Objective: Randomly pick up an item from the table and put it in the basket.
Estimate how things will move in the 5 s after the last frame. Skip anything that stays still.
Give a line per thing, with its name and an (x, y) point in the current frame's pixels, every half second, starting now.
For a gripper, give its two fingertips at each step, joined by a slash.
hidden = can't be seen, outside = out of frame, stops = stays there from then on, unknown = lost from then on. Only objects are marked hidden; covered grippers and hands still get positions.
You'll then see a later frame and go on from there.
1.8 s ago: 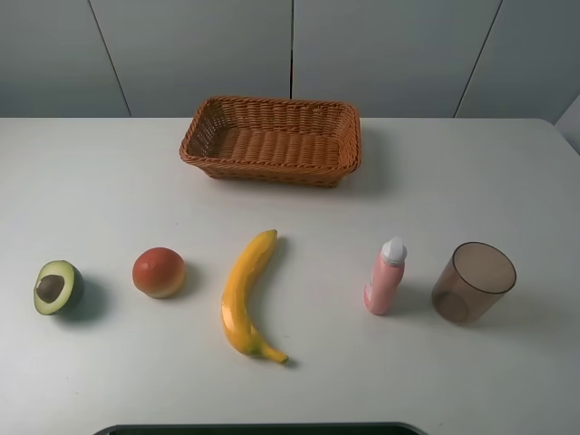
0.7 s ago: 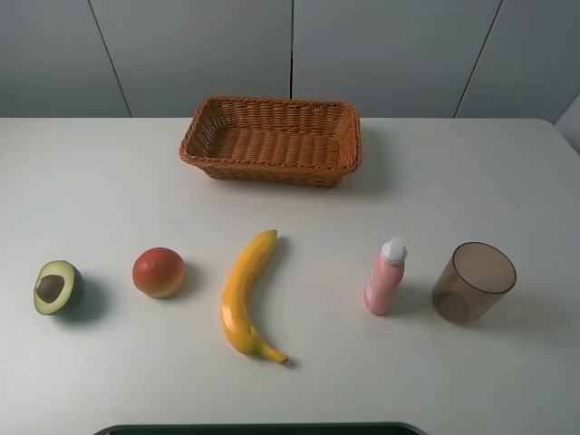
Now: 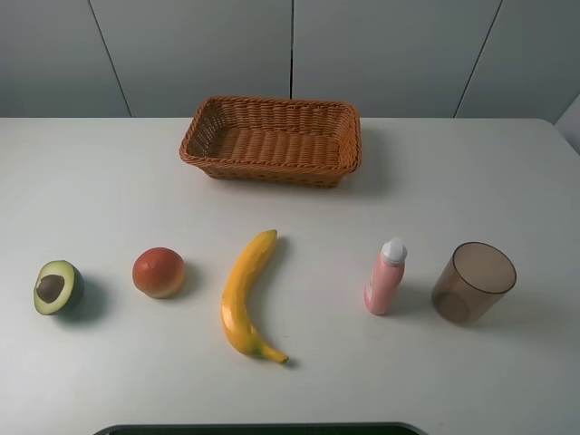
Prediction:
yellow banana: (243, 297) (243, 297) (243, 297) (243, 297) (243, 297) (243, 297) (243, 297) (243, 297) (243, 296) (246, 285) (266, 217)
black robot gripper: outside outside outside (418, 67)/(500, 70) (255, 193)/(338, 187) (221, 269)/(300, 269) (206, 295)/(282, 295) (193, 314)/(266, 312) (197, 320)/(265, 316) (213, 311)/(260, 307) (243, 245)/(276, 238)

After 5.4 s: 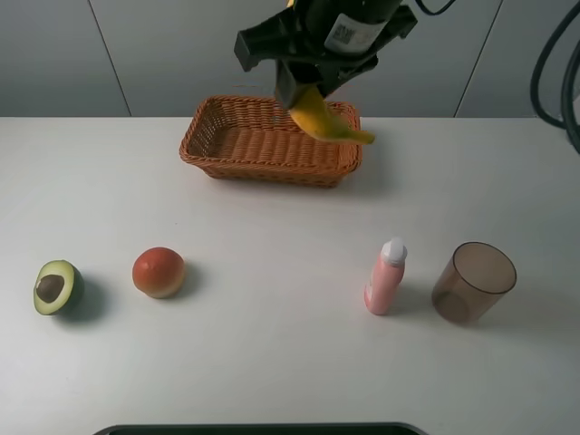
yellow banana: (307, 80) (295, 56) (270, 119) (272, 141) (272, 152) (269, 159) stops
brown wicker basket: (272, 141) (272, 141) (272, 142) (273, 141) (274, 144) (276, 152) stops
black robot gripper: (285, 108)/(319, 98) (279, 103)/(308, 81) (273, 173)/(292, 148) (275, 184)/(293, 154) (283, 151)/(303, 121) (300, 87)/(320, 66) outside outside outside outside outside

